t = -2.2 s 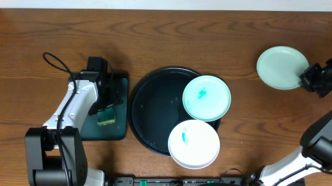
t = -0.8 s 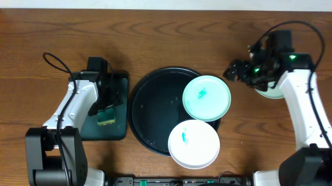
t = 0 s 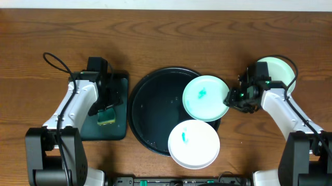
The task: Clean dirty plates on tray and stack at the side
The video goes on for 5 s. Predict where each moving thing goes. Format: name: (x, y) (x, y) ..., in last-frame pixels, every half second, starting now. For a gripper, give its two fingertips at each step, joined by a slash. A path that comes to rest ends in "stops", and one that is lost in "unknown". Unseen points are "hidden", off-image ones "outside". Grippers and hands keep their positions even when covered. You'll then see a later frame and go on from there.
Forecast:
mint green plate: (206, 98) (205, 97) (187, 96) (178, 96) (176, 97) (176, 97) (176, 97) (176, 97) (176, 97) (176, 98) (171, 101)
green and yellow sponge: (106, 115) (106, 115) (106, 115) (106, 115) (106, 115) (106, 114) (98, 81) (96, 80) (112, 93) (134, 100) (154, 100)
robot's left gripper: (97, 110)/(116, 103) (97, 110)/(116, 103) (97, 110)/(116, 103) (100, 108)/(113, 103) (99, 109)/(109, 105) (104, 107)/(105, 106) (96, 92)/(97, 92) (95, 91)/(96, 91) (105, 104)/(106, 103) (135, 88)/(136, 87) (158, 95)/(159, 95)
robot's right gripper: (224, 102)/(231, 105) (226, 103)/(226, 103) (207, 96)/(207, 96) (197, 98)/(197, 98) (197, 99)/(197, 99) (197, 99)/(197, 99) (197, 99)/(197, 99) (197, 99)/(197, 99) (197, 99)/(197, 99) (197, 99)/(197, 99) (188, 103)/(188, 103)

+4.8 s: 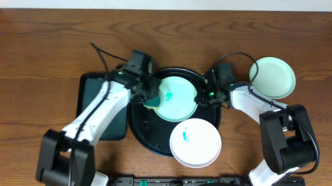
mint green plate: (175, 99) (166, 105) stops
green and yellow sponge: (153, 99) (155, 101) (167, 107) (168, 109) (152, 104) (158, 105) (176, 108) (163, 103) (123, 99) (109, 105) (109, 106)
robot's left gripper: (153, 93)/(154, 93) (155, 96)/(156, 96) (167, 104)/(168, 104) (176, 108)/(177, 108) (143, 102)/(144, 102) (158, 102)/(159, 102) (182, 105)/(183, 105) (162, 100)/(163, 100) (120, 93)/(121, 93) (105, 100)/(106, 100) (98, 106)/(114, 98)
robot's right gripper: (194, 100)/(194, 100) (187, 103)/(187, 103) stops

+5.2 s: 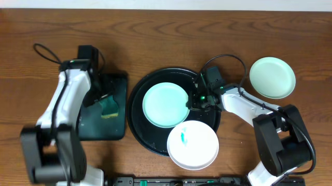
mint green plate: (166, 105) (165, 107) (170, 96) (176, 85) (188, 90) (189, 86) (191, 82) (193, 78) (189, 77) (183, 78) (216, 68)
robot's left gripper: (94, 101)/(112, 92) (84, 103)/(104, 92) stops
robot's right gripper: (187, 105)/(187, 105) (186, 106)/(186, 106) (189, 97)/(189, 97) (195, 83)/(195, 83) (212, 84)/(212, 84) (210, 74)/(210, 74) (207, 64)/(207, 64) (201, 65)/(201, 65) (192, 69)/(192, 69) (191, 74)/(191, 74) (245, 66)/(245, 66)

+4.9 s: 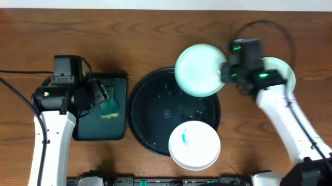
mint green plate: (201, 70) (265, 63) (272, 74) stops
white plate: (195, 145) (195, 145) (195, 145) (195, 145) (195, 145) (195, 145) (195, 145) (195, 145) (194, 144) (192, 139) (188, 118)
robot's right gripper: (230, 67)/(230, 67) (289, 80)/(289, 80) (290, 90)/(290, 91) (286, 79)/(293, 92) (254, 63)/(272, 73) (221, 102)/(238, 109) (226, 138)/(240, 144) (212, 152)/(227, 159) (214, 154)/(219, 156) (214, 149)/(214, 149) (206, 124)/(206, 124)

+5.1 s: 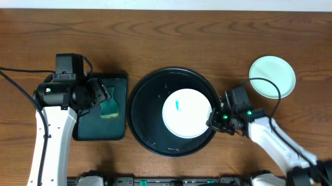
white plate: (187, 113) (185, 106) (184, 104) (184, 105) (184, 106) (183, 107) (183, 107) (178, 104) (169, 101) (166, 102) (166, 103)
green and yellow sponge: (109, 105) (109, 105) (109, 105) (109, 105) (99, 82) (91, 64) (91, 64) (95, 66) (105, 68) (120, 78) (136, 90)
robot's left gripper: (84, 103)/(104, 92) (92, 104)/(103, 98) (99, 103)/(109, 99) (107, 101)/(108, 100) (99, 83)/(100, 83) (87, 75)/(88, 74) (87, 74)/(88, 74) (90, 76)/(92, 76) (99, 78)/(101, 78) (124, 85)/(126, 85) (153, 96)/(154, 97)
robot's right gripper: (207, 123)/(207, 123) (204, 108)/(204, 108) (204, 110)/(204, 110) (204, 111)/(204, 111) (204, 112)/(204, 112) (204, 112)/(204, 112) (204, 112)/(204, 112) (197, 108)/(197, 108) (190, 105)/(190, 105) (185, 105)/(185, 105) (187, 107)/(187, 107)

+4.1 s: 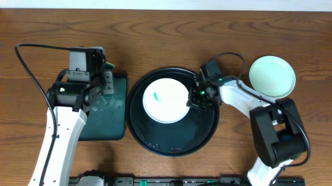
green and yellow sponge: (107, 69) (123, 80) (140, 92) (156, 104) (178, 112) (163, 107) (159, 105) (162, 105) (169, 107) (176, 110) (160, 110)
robot's left gripper: (102, 78)/(104, 78) (134, 88)/(135, 88) (153, 96)/(154, 96) (158, 100)/(159, 100) (182, 110)/(183, 110) (155, 105)/(156, 105) (146, 102)/(147, 102) (172, 95)/(173, 95) (185, 101)/(186, 100) (179, 108)/(180, 108) (156, 111)/(157, 111)

